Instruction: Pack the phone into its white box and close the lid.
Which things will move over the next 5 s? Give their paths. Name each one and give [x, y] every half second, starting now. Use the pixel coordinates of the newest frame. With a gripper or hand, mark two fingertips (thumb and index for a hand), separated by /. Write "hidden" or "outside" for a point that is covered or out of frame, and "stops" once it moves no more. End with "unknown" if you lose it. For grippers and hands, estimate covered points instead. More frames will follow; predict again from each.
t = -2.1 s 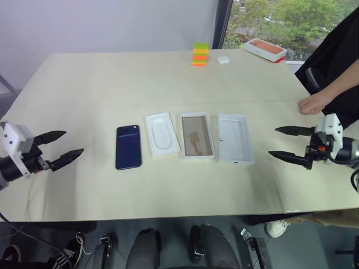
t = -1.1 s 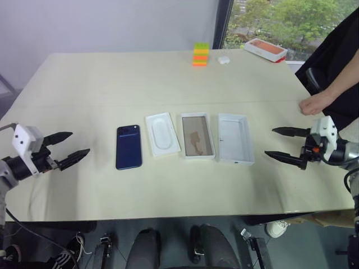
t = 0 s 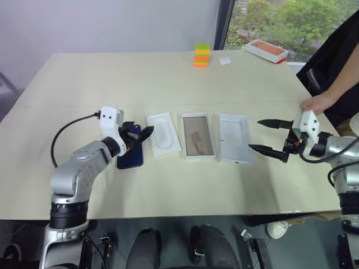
white moulded insert tray: [163, 134] [163, 134] [163, 134] [163, 134] [166, 134] [168, 134] [170, 133] [164, 127] [155, 118] stops
left gripper: [135, 123]/[154, 127] [150, 132]/[168, 128] [142, 130]/[155, 128] [150, 134]/[166, 131] [156, 133]/[172, 128] [157, 135]/[169, 130] [160, 139]/[165, 136] [154, 133]/[157, 132] [145, 125]/[148, 123] stops
right gripper: [257, 122]/[248, 145] [255, 122]/[246, 145] [255, 122]/[246, 145] [252, 122]/[243, 145] [252, 122]/[243, 145] [252, 122]/[243, 145] [252, 122]/[243, 145] [232, 131]/[225, 155] [205, 145]/[202, 166] [197, 156]/[196, 160] [197, 155]/[196, 157]
human hand: [301, 104]/[305, 112] [300, 104]/[303, 111] [302, 104]/[305, 112] [301, 104]/[305, 112] [303, 105]/[307, 113] [302, 105]/[305, 112] [301, 105]/[305, 112] [317, 119]/[320, 127] [338, 138]/[340, 148] outside outside

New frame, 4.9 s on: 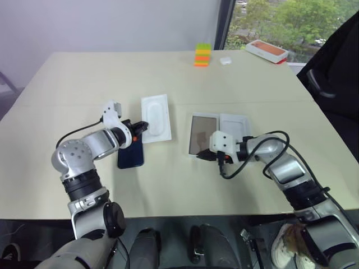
white moulded insert tray: [156, 119] [158, 119] [159, 116] [165, 119] [174, 127] [180, 133] [185, 138] [186, 141] [183, 141] [182, 141] [179, 144]
white box base with brown interior: [204, 136] [203, 135] [196, 146] [190, 150] [190, 150] [187, 150] [184, 149] [182, 149] stops
left gripper: [146, 126]/[149, 123] [148, 126]/[151, 124] [149, 123]/[151, 121] [155, 126]/[158, 124] [163, 133]/[166, 132] [171, 138]/[174, 136] [177, 141]/[180, 138] [177, 140]/[182, 136] [146, 128]/[156, 134] [134, 145]/[144, 154] [132, 143]/[142, 152]
right gripper: [197, 155]/[196, 157] [196, 155]/[196, 157] [191, 167]/[190, 170] [192, 163]/[192, 172] [205, 148]/[205, 169] [214, 139]/[211, 158] [215, 136]/[211, 154] [212, 132]/[208, 150] [194, 123]/[192, 128] [182, 147]/[181, 149] [174, 152]/[173, 153]

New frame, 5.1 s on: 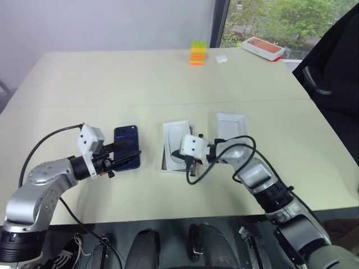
left gripper: [131, 142]/[141, 151] [132, 141]/[142, 150] [132, 138]/[141, 147] [131, 137]/[141, 146] [132, 138]/[142, 147] [132, 138]/[142, 148] [132, 138]/[142, 147] [133, 138]/[142, 147] [123, 136]/[130, 141] [114, 134]/[118, 135] [109, 136]/[111, 135]
right gripper: [172, 153]/[171, 154] [173, 151]/[171, 152] [171, 154]/[170, 156] [178, 140]/[177, 141] [174, 151]/[173, 153] [170, 160]/[169, 161] [172, 152]/[171, 154] [179, 142]/[178, 143] [170, 135]/[169, 137] [161, 128]/[160, 130] [149, 126]/[148, 127]

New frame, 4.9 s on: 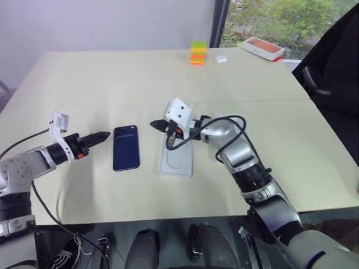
dark blue phone: [128, 147] [128, 147] [131, 147] [135, 147] [134, 145] [134, 144] [134, 142] [135, 143] [136, 144] [134, 142] [135, 139]
white moulded insert tray: [178, 150] [178, 150] [179, 150] [179, 150] [179, 150] [179, 150] [179, 150] [179, 150] [179, 150] [183, 150] [188, 150]
white box base with brown interior: [178, 151] [178, 151] [179, 150] [179, 150] [179, 150] [179, 150] [179, 150] [179, 150] [179, 150] [183, 151] [188, 151]
left gripper: [108, 133]/[111, 133] [113, 146]/[115, 145] [119, 145]/[121, 143] [123, 145]/[125, 143] [125, 146]/[128, 144] [127, 147]/[130, 145] [130, 147]/[133, 145] [130, 148]/[133, 146] [130, 149]/[134, 147] [129, 146]/[132, 144] [129, 144]/[132, 142]
right gripper: [151, 123]/[150, 124] [142, 138]/[142, 140] [139, 149]/[139, 151] [141, 151]/[141, 153] [143, 152]/[142, 154] [144, 153]/[143, 155] [147, 150]/[146, 151] [162, 154]/[161, 166] [177, 159]/[175, 182] [181, 163]/[180, 180] [186, 167]/[186, 178]

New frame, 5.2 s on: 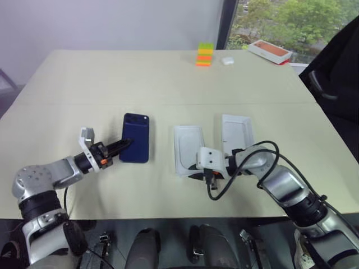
dark blue phone: [135, 138] [159, 128] [173, 138] [189, 148] [191, 149] [190, 150] [190, 150] [191, 151] [194, 152] [199, 153] [201, 154]
white moulded insert tray: [190, 150] [188, 150] [190, 150] [190, 150] [190, 150] [190, 150] [190, 150] [191, 150] [194, 152] [199, 153] [201, 154]
white box base with brown interior: [190, 151] [188, 151] [190, 151] [190, 151] [190, 151] [190, 151] [190, 151] [191, 151] [195, 152] [199, 154] [201, 155]
white box lid: [236, 139] [236, 139] [236, 139] [236, 139] [236, 139] [236, 139] [238, 139] [240, 140] [243, 142] [247, 144] [248, 145]
left gripper: [129, 143]/[132, 141] [152, 133]/[156, 131] [167, 143]/[171, 140] [182, 150]/[186, 145] [178, 146]/[182, 142] [164, 143]/[171, 145] [165, 145]/[171, 147] [171, 153]/[174, 153] [176, 156]/[178, 157] [181, 158]/[183, 158] [177, 152]/[181, 154]
right gripper: [188, 168]/[188, 177] [190, 164]/[189, 177] [202, 151]/[200, 169] [210, 139]/[206, 157] [208, 139]/[204, 155] [205, 134]/[201, 149] [207, 139]/[204, 145] [208, 148]/[207, 149] [210, 153]/[209, 154] [215, 156]/[214, 157] [221, 150]/[219, 154]

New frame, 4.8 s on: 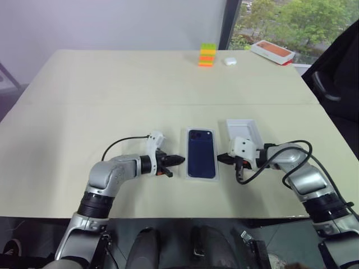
white box lid: [248, 145] [248, 145] [247, 145] [247, 145] [247, 145] [247, 145] [250, 146] [249, 143] [240, 124] [192, 102] [173, 126]
left gripper: [183, 159]/[186, 159] [167, 142]/[173, 146] [155, 133]/[166, 144] [154, 135]/[165, 148] [153, 139]/[164, 154] [159, 141]/[164, 169] [160, 142]/[165, 170] [160, 138]/[166, 165] [156, 137]/[164, 162] [148, 131]/[158, 152] [139, 128]/[150, 143]
right gripper: [217, 157]/[217, 159] [226, 139]/[222, 147] [235, 130]/[221, 143] [238, 135]/[221, 145] [238, 142]/[219, 148] [233, 143]/[215, 149] [233, 144]/[217, 150] [233, 144]/[230, 146] [227, 128]/[224, 129] [187, 109]/[183, 107] [172, 130]/[168, 127]

